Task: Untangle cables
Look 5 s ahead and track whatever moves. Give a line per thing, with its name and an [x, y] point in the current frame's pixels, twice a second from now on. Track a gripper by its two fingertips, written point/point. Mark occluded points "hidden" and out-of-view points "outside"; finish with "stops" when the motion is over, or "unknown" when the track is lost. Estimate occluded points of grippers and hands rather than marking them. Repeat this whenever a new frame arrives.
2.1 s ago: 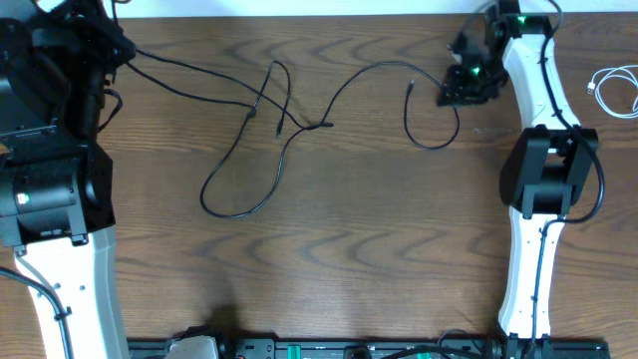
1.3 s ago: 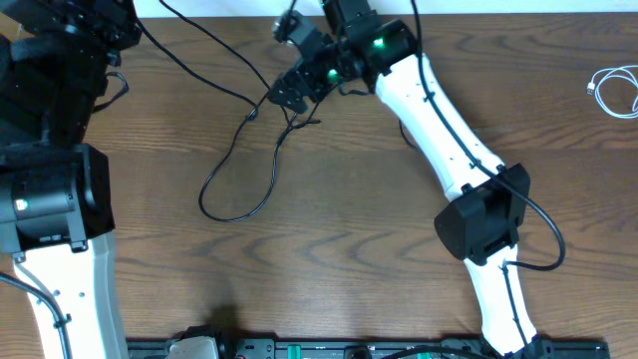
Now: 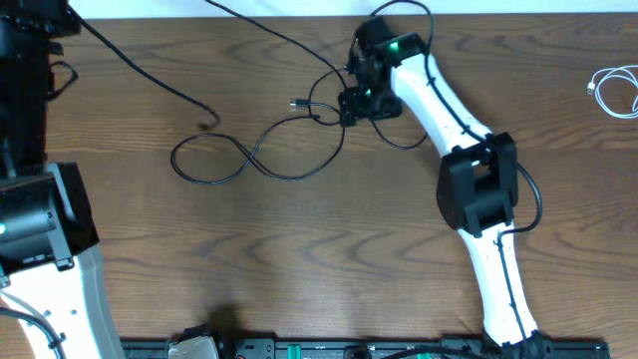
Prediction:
long black cable: [274, 68] [284, 78] [297, 86] [315, 92] [335, 98] [355, 104] [395, 105] [424, 97] [393, 95] [376, 95] [339, 98]
short black cable: [261, 148] [261, 148] [261, 148] [270, 147] [281, 146] [292, 146] [294, 146] stops
robot's left gripper: outside outside outside outside [250, 19]/[252, 19] [288, 34]/[289, 34] [284, 10]/[286, 10] [281, 9]/[282, 10] [281, 11]/[283, 11] [264, 4]/[266, 4] outside
robot's right gripper: [343, 122]/[372, 117] [287, 60]/[314, 26] [294, 66]/[294, 66] [406, 22]/[406, 22] [409, 32]/[409, 32] [391, 45]/[391, 45] [478, 41]/[478, 41] outside outside [336, 49]/[372, 32] [429, 35]/[464, 28]

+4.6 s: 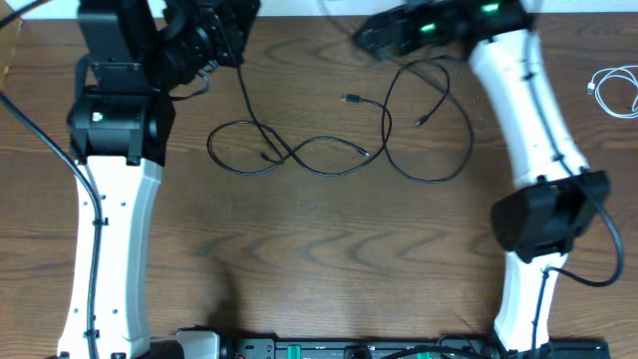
long black cable: [374, 95] [331, 99] [287, 103] [244, 108] [244, 110] [244, 113] [244, 115] [244, 105] [263, 105] [297, 105] [315, 98]
short black cable: [298, 145] [297, 145] [296, 145] [295, 145] [295, 145] [294, 149] [296, 153] [297, 168] stops
robot's right gripper: [368, 36]/[406, 24] [421, 40]/[452, 32] [392, 71]/[414, 64] [348, 98]/[365, 88] [350, 99]/[359, 94] [360, 102]/[360, 102] [366, 119]/[366, 119] [353, 163]/[379, 153] [351, 103]/[383, 96] [299, 101]/[325, 108] [312, 101]/[312, 101]

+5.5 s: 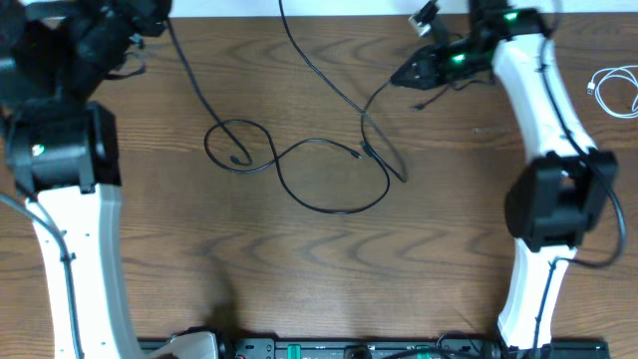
long black cable: [334, 92] [374, 92] [399, 110] [419, 110] stops
robot's left gripper: outside outside [377, 35]/[378, 34] [431, 87]/[467, 85] [352, 80]/[399, 84] [301, 111]/[351, 113] [283, 111]/[335, 114] [280, 110]/[332, 113] [281, 111]/[333, 113] [281, 111]/[333, 113] [227, 100]/[279, 92]
robot's right gripper: [390, 81]/[390, 81] [381, 86]/[388, 80] [445, 71]/[473, 73] [488, 61]/[520, 70] [485, 62]/[518, 72] [477, 62]/[510, 71] [462, 62]/[497, 70] [450, 65]/[487, 70] [445, 67]/[483, 71] [442, 68]/[480, 71] [401, 73]/[439, 71]

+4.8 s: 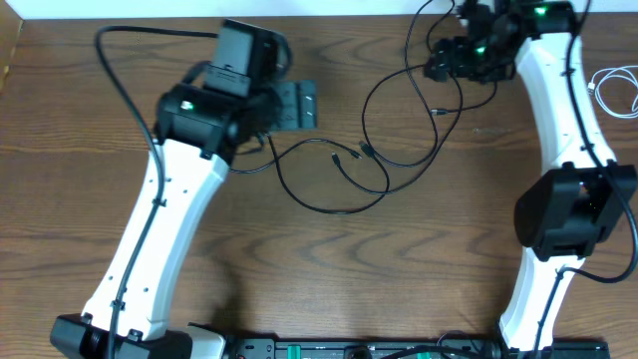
long black cable: [419, 108] [419, 108] [419, 108] [419, 108] [420, 107] [438, 104] [498, 95] [553, 85] stops
robot's left gripper: [260, 102]/[313, 101] [209, 99]/[260, 88] [209, 100]/[260, 88] [197, 100]/[247, 86] [197, 100]/[247, 86] [197, 100]/[247, 86] [197, 100]/[247, 86] [197, 100]/[247, 87] [197, 97]/[247, 84] [144, 108]/[191, 82] [132, 117]/[178, 89]
robot's right gripper: [424, 71]/[462, 72] [393, 75]/[430, 73] [371, 88]/[407, 85] [347, 97]/[383, 94] [355, 113]/[379, 110] [398, 123]/[424, 118] [503, 125]/[535, 131] [632, 152]/outside [613, 122]/outside [408, 55]/[447, 41] [278, 131]/[301, 99]

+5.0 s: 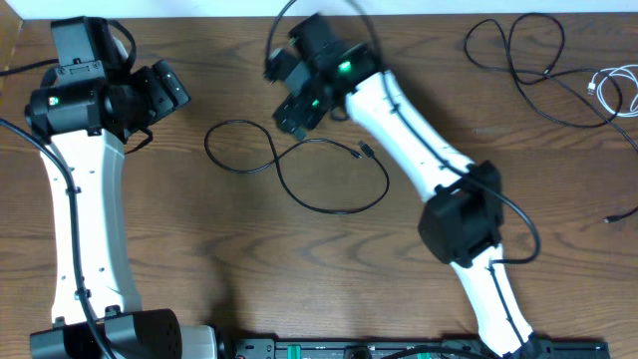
short black cable: [297, 168] [297, 168] [300, 166] [303, 163] [303, 163] [311, 156] [429, 140] [528, 140] [563, 135] [570, 135] [583, 136]
robot's right gripper: [278, 131]/[301, 99] [256, 174]/[268, 151] [260, 172]/[273, 150] [265, 164]/[282, 135] [279, 168]/[289, 152] [293, 153]/[293, 153] [438, 134]/[438, 134] [598, 149]/[598, 149] outside [583, 107]/[612, 122] [551, 144]/[571, 151]

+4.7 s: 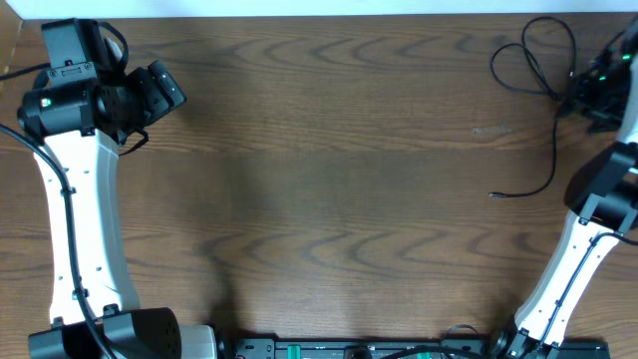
short black cable: [570, 135] [589, 136] [608, 138] [620, 140] stops
robot's right gripper: [558, 119]/[586, 130] [559, 148]/[579, 155] [636, 148]/outside [609, 71]/outside [582, 49]/outside [583, 71]/outside [546, 105]/[623, 102] [496, 185]/[558, 181] [477, 201]/[533, 196] stops

